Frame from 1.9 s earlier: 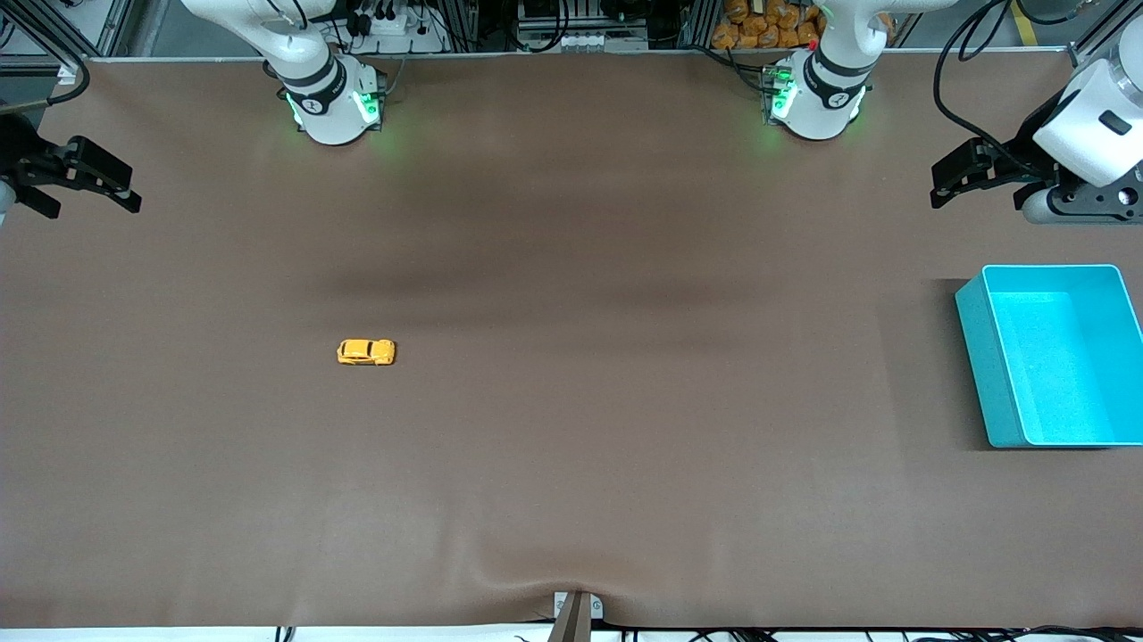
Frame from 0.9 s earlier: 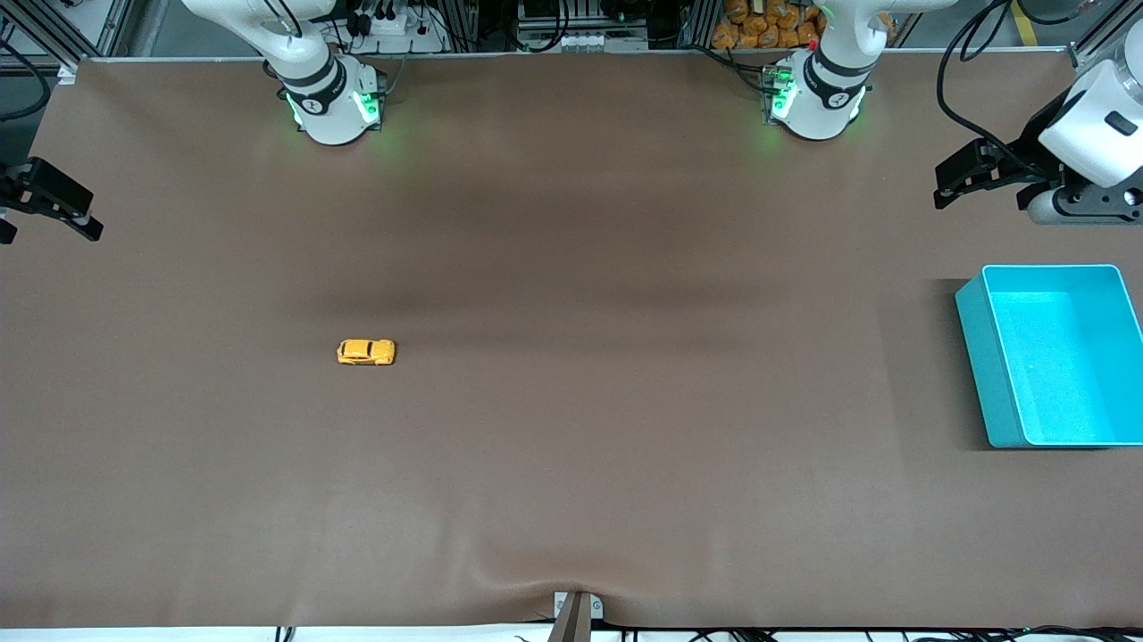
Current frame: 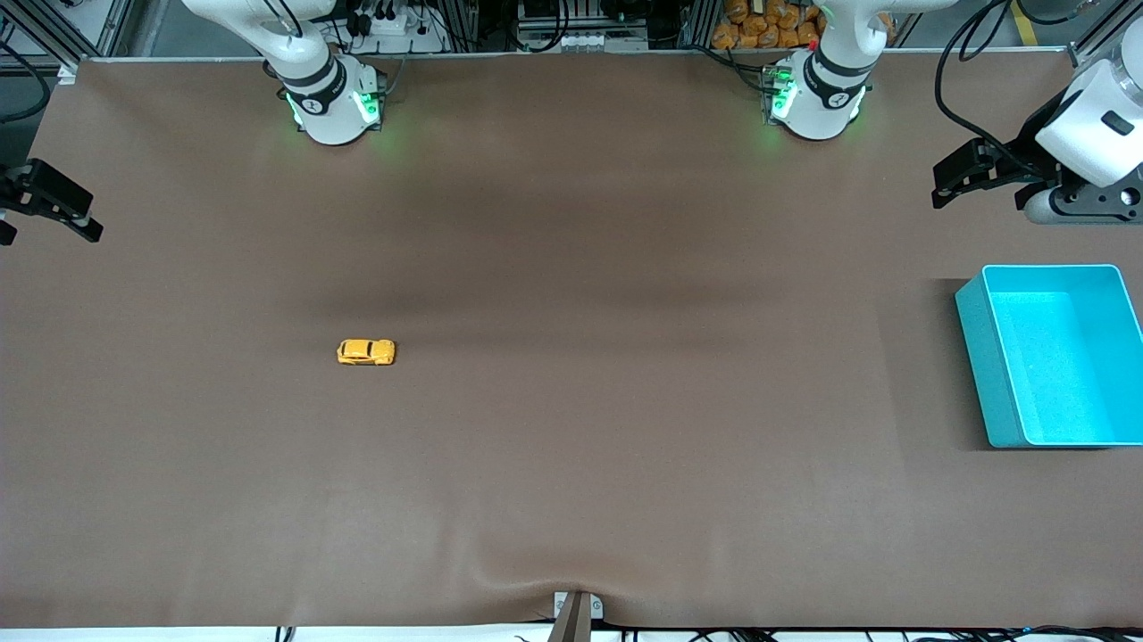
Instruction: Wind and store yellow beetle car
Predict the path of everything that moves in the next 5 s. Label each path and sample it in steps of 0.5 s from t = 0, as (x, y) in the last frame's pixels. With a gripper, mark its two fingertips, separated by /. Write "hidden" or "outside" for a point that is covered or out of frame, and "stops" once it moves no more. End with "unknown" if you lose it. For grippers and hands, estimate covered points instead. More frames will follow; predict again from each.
robot's right gripper: (15, 238)/(96, 235) (18, 240)/(98, 236) (24, 244)/(103, 240) (24, 246)/(104, 240) (24, 247)/(104, 242) (26, 248)/(105, 243) (27, 249)/(106, 243) (27, 249)/(107, 243) (27, 249)/(107, 243) (28, 249)/(107, 243) (45, 258)/(121, 252)

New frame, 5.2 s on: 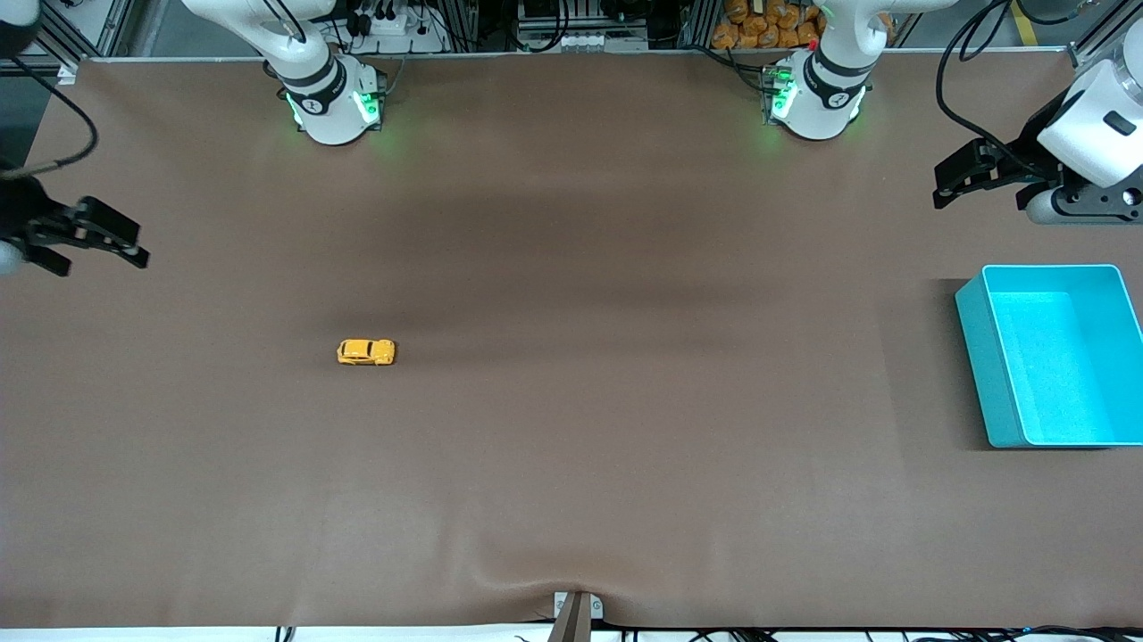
robot's right gripper: (71, 269)/(143, 261) (141, 293)/(207, 280) (216, 300)/(276, 281) (256, 303)/(311, 278) (287, 322)/(328, 286) (323, 347)/(343, 302) (343, 362)/(353, 317) (348, 364)/(357, 323) (355, 368)/(361, 335) stops

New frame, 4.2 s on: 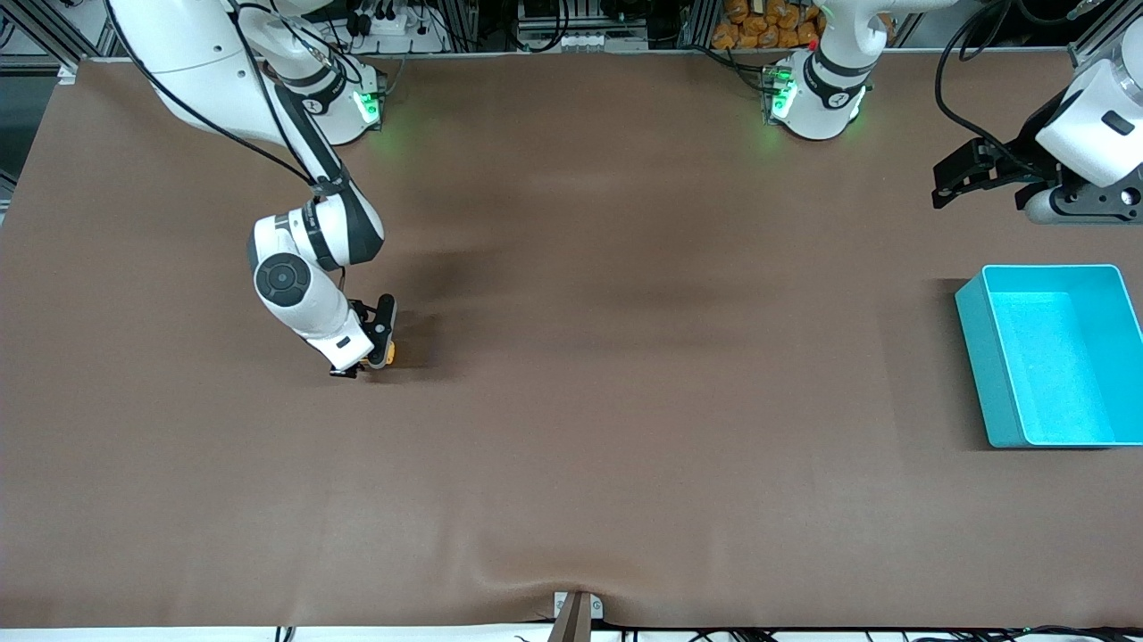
yellow beetle toy car: (366, 353) (364, 353) (361, 353) (359, 353) (345, 354) (326, 356) (305, 358) (283, 358) (261, 357) (243, 357) (223, 357)
robot's right gripper: (357, 368)/(363, 338) (359, 364)/(363, 343) (357, 364)/(362, 343) (352, 365)/(355, 344) (338, 366)/(342, 345) (319, 368)/(323, 347) (295, 369)/(299, 348) (274, 369)/(279, 348) (250, 368)/(255, 347) (231, 367)/(236, 346) (212, 368)/(217, 347)

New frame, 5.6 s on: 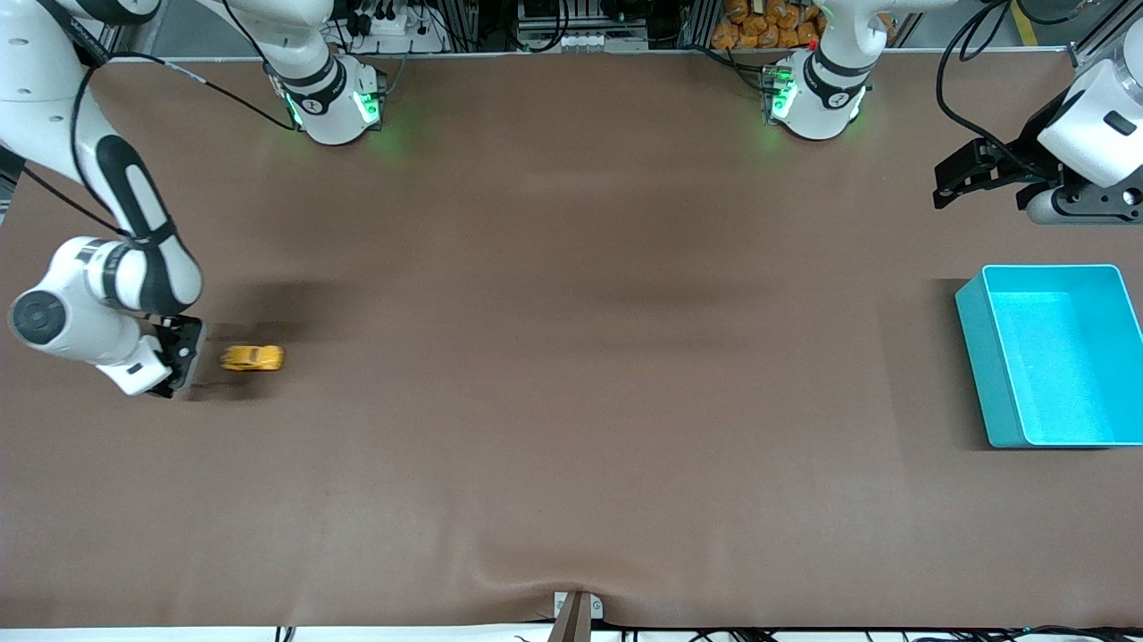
yellow beetle toy car: (252, 358) (441, 355) (682, 341) (855, 322) (923, 311) stops
robot's left gripper: (940, 200)/(1016, 202) (940, 200)/(1016, 202) (940, 200)/(1016, 202) (940, 200)/(1016, 202) (940, 200)/(1016, 202) (941, 208)/(1016, 209) (943, 237)/(1018, 233) (949, 280)/(1012, 255) (984, 324)/(1039, 293) (994, 345)/(1043, 313) (963, 336)/(1004, 300)
robot's right gripper: (181, 382)/(194, 340) (148, 387)/(163, 340) (120, 389)/(139, 341) (99, 396)/(123, 347) (71, 391)/(105, 342) (73, 391)/(117, 343) (105, 388)/(157, 343) (120, 350)/(184, 315) (71, 279)/(147, 258) (39, 209)/(118, 200) (37, 209)/(114, 207)

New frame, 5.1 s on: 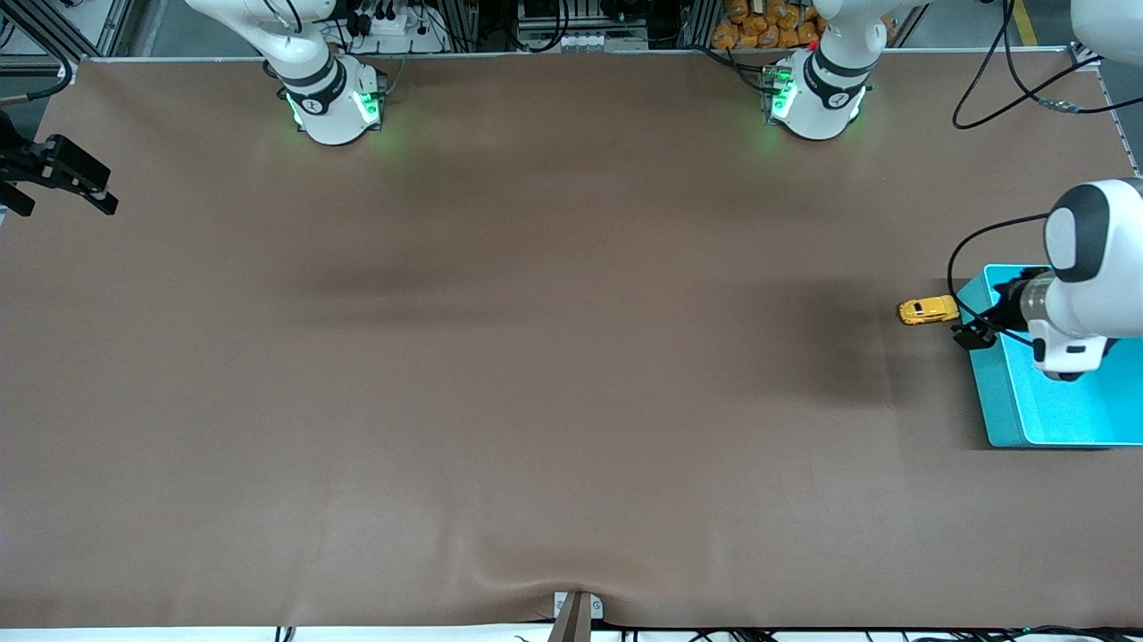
yellow beetle toy car: (929, 310) (929, 310) (929, 310) (929, 310) (929, 310) (929, 312) (927, 317) (921, 317) (945, 318) (999, 324) (1045, 335)
robot's left gripper: (956, 330)/(994, 292) (942, 321)/(970, 280) (969, 321)/(972, 275) (956, 324)/(954, 279) (934, 333)/(932, 291) (928, 336)/(924, 299) (924, 332)/(922, 309) (912, 327)/(913, 304) (935, 330)/(940, 305) (985, 333)/(998, 312) (1028, 337)/(1050, 322)

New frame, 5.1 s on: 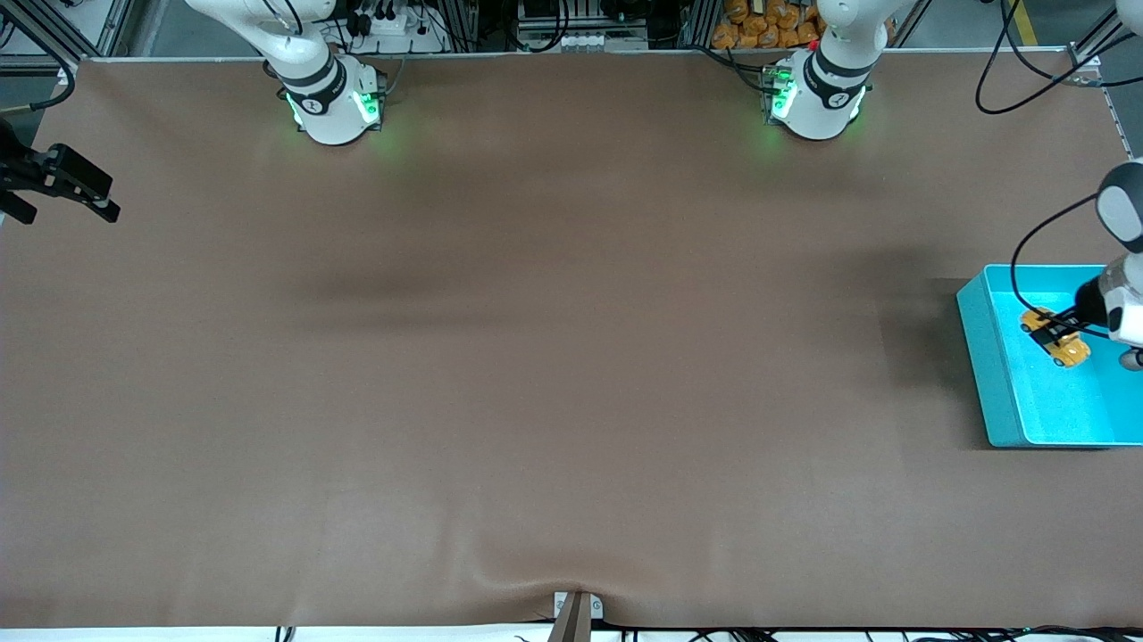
yellow beetle toy car: (1055, 337) (1075, 355) (1055, 365) stops
robot's left gripper: (1038, 340)/(1061, 327) (1056, 353)/(1083, 348) (1039, 363)/(1063, 360) (1038, 361)/(1063, 361) (1036, 359)/(1061, 359) (1033, 360)/(1057, 360) (1024, 359)/(1072, 360) (1040, 365)/(1093, 366) (1059, 360)/(1116, 357) (1028, 346)/(1088, 341) (971, 326)/(1034, 323)

